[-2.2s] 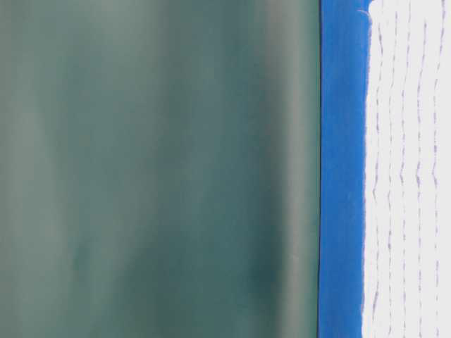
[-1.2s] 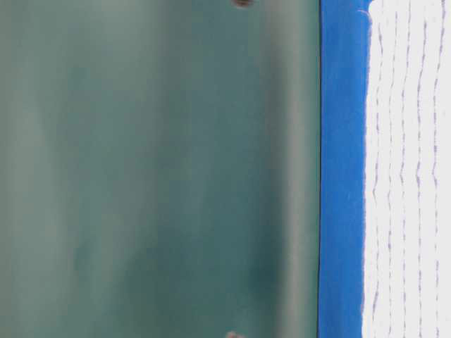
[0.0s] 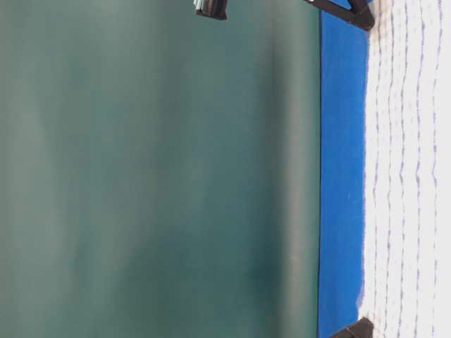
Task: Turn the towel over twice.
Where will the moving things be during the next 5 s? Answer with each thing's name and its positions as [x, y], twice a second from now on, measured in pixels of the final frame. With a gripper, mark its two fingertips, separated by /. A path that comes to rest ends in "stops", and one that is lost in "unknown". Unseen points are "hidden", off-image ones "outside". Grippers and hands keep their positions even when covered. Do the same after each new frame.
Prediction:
white towel with blue stripes: [409, 171] [365, 170] [321, 168] [280, 168] [242, 170] [324, 172] [406, 170] [408, 170] stops
left gripper: [366, 319]/[371, 324] [292, 304]/[298, 308] [219, 288]/[224, 292] [166, 289]/[171, 292] [146, 314]/[151, 318] outside outside outside outside outside outside
right gripper: [369, 29]/[373, 24] [297, 42]/[301, 37] [224, 55]/[229, 50] [167, 50]/[172, 45] [132, 18]/[137, 13] outside outside outside outside outside outside

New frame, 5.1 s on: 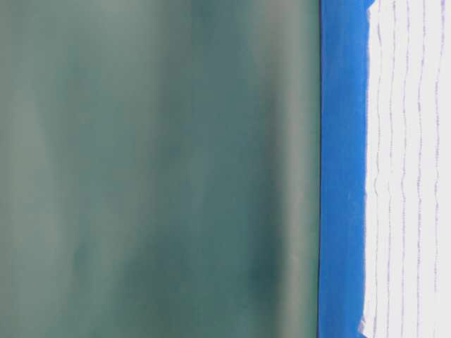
white towel with blue stripes: [409, 170] [409, 170] [409, 170] [409, 170] [409, 170] [409, 171] [394, 175] [338, 178] [274, 179] [243, 177] [322, 171]
left gripper: outside outside outside outside outside [370, 311]/[378, 318] [332, 308]/[338, 313] [247, 294]/[252, 297] [174, 291]/[180, 295] [149, 307]/[157, 311] [192, 326]/[199, 330]
right gripper: outside outside outside outside [348, 18]/[353, 12] [370, 29]/[375, 23] [342, 39]/[347, 34] [261, 52]/[265, 47] [180, 47]/[185, 41] [147, 23]/[152, 19] [183, 1]/[188, 0]

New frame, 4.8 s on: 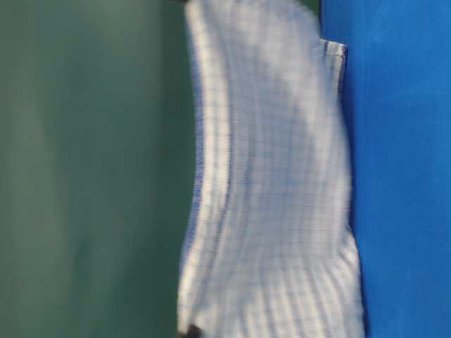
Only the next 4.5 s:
white towel with blue stripes: [271, 173] [376, 169] [407, 172] stops

